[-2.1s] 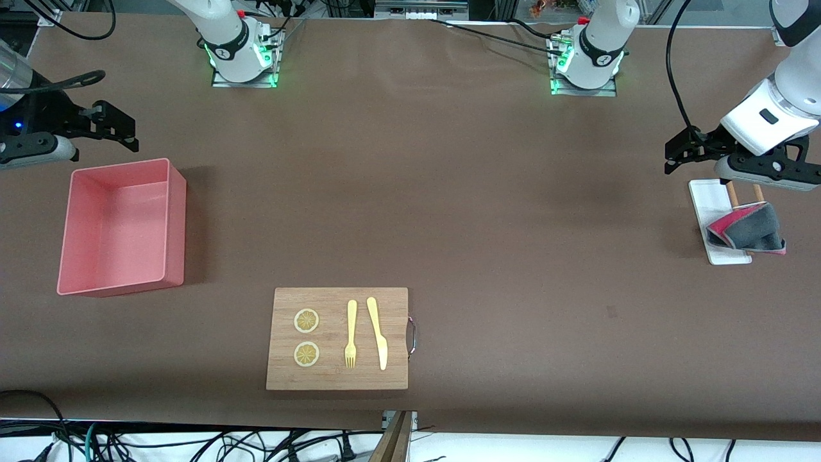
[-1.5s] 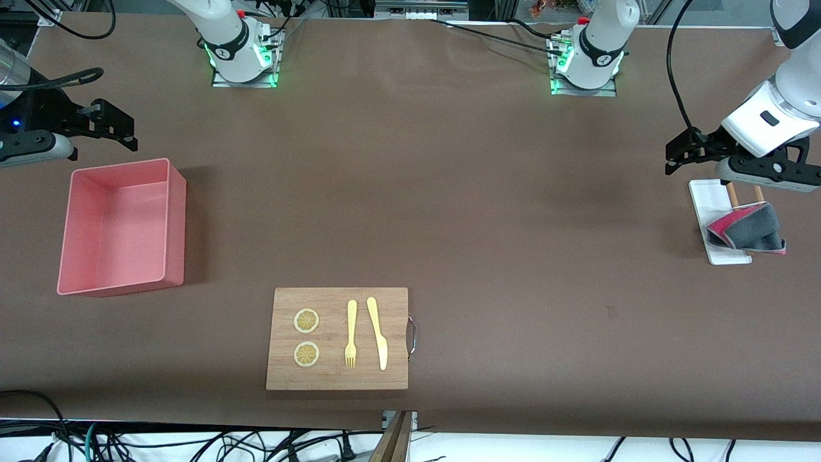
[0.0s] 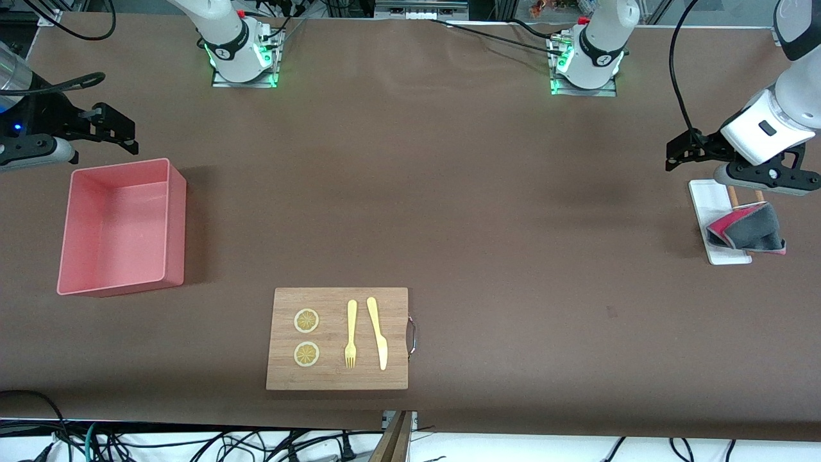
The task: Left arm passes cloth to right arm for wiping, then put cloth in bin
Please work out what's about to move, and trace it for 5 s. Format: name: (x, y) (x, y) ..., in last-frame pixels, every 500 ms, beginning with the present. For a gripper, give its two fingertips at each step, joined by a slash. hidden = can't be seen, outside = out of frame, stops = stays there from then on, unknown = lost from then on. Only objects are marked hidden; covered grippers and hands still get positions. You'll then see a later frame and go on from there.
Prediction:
grey and pink cloth: (749, 228) (749, 228) (749, 228) (749, 228) (749, 228) (749, 228) (749, 228) (749, 228) (750, 229) (750, 229) (771, 250)
robot's left gripper: (668, 166)/(717, 175) (673, 167)/(722, 174) (697, 172)/(745, 182) (758, 184)/(809, 200) (811, 202)/outside (799, 222)/outside (797, 232)/(820, 261) (786, 237)/(802, 259) (780, 241)/(791, 257) (781, 249)/(782, 251) (811, 260)/(812, 261)

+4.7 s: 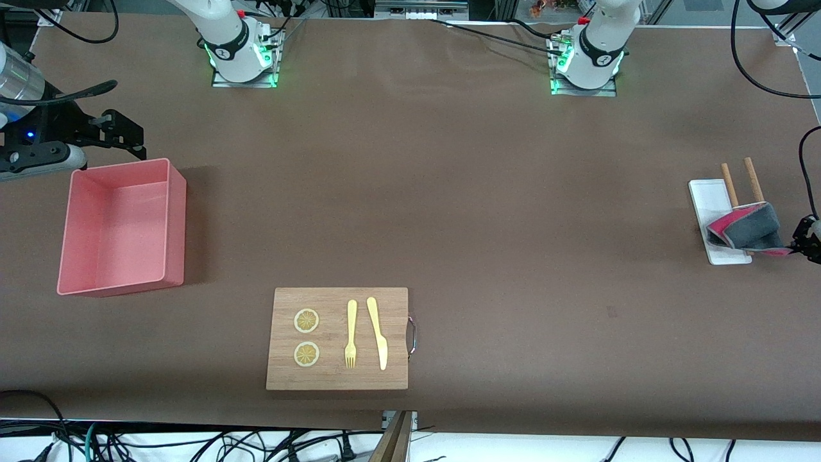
grey and pink cloth: (750, 230) (786, 265) (783, 277) (738, 277) (635, 269) (502, 243) (441, 215) (417, 203) (411, 207) (374, 173) (357, 158)
robot's left gripper: (786, 252)/(786, 253) outside outside (794, 265)/(795, 266) (682, 266)/(683, 267) (534, 227)/(534, 227) (455, 182)/(456, 183) (417, 161)/(418, 162) (419, 164)/(420, 165) (379, 126)/(380, 126) (328, 109)/(329, 109)
robot's right gripper: (87, 165)/(142, 156) (73, 162)/(128, 154) (60, 158)/(116, 150) (70, 157)/(125, 147) (72, 157)/(128, 146) (90, 156)/(141, 139) (108, 165)/(132, 120) (156, 174)/(156, 128) (227, 184)/(219, 143) (299, 197)/(292, 155) (337, 204)/(333, 160)

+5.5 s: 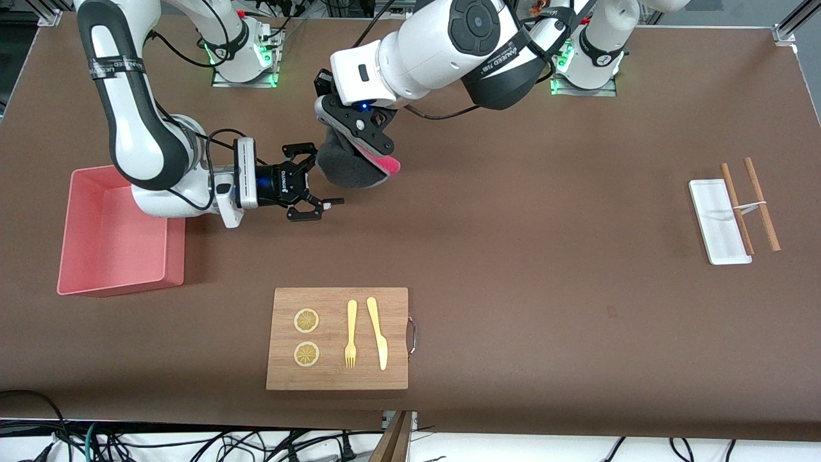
grey and pink cloth: (353, 157) (347, 163) (356, 203) (304, 209) (235, 185) (205, 183) (196, 197) (206, 225) (231, 232) (261, 233) (307, 229)
robot's left gripper: (325, 113)/(326, 113) (326, 114)/(327, 115) (322, 111)/(334, 121) (345, 113)/(386, 143) (485, 179)/(531, 200) (611, 232)/(660, 242) (648, 226)/(701, 237) (650, 212)/(702, 221) (650, 186)/(700, 189) (668, 183)/(719, 189) (671, 180)/(723, 188)
robot's right gripper: (346, 199)/(342, 159) (344, 186)/(344, 180) (340, 185)/(340, 184) (289, 187)/(289, 186) (203, 152)/(203, 152) (153, 145)/(154, 144) (162, 160)/(163, 160) (186, 197)/(187, 197) (218, 214)/(218, 214) (278, 210)/(279, 210) (342, 199)/(342, 199)

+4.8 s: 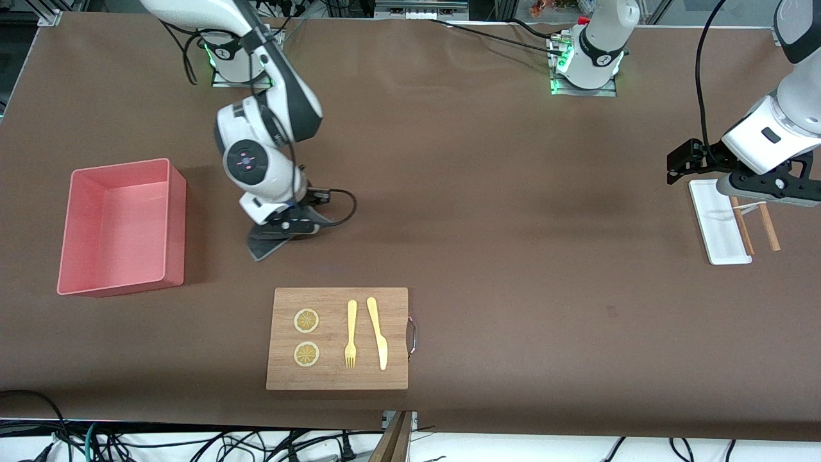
grey and pink cloth: (278, 234) (342, 224) (353, 221) (314, 226) (258, 220) (202, 214) (145, 209) (107, 209) (119, 220) (141, 231) (141, 231)
robot's right gripper: (313, 203)/(314, 203) (375, 196)/(376, 196) (355, 201)/(356, 202) (279, 225)/(280, 226) (208, 237)/(209, 237) (163, 226)/(164, 226) (93, 189)/(94, 189) (49, 180)/(50, 180) (45, 189)/(67, 184) (52, 183)/(104, 171) (71, 163)/(122, 152)

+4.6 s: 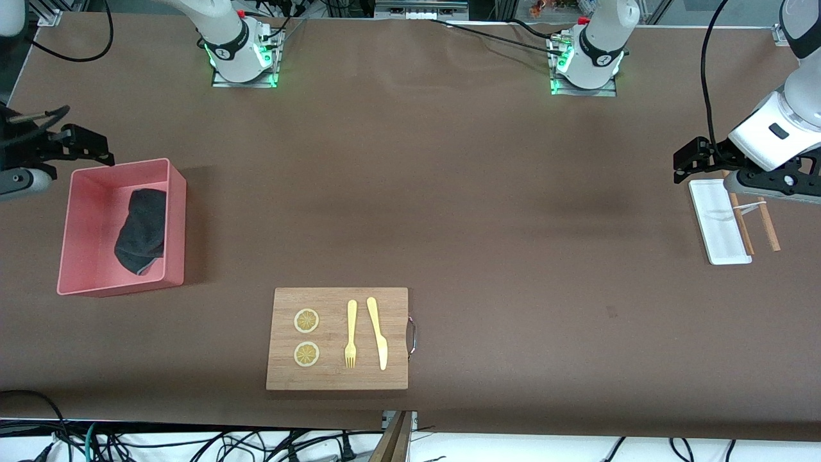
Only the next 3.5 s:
robot's right gripper: (56, 174)/(110, 162) (77, 162)/(127, 153) (85, 157)/(137, 149) stops

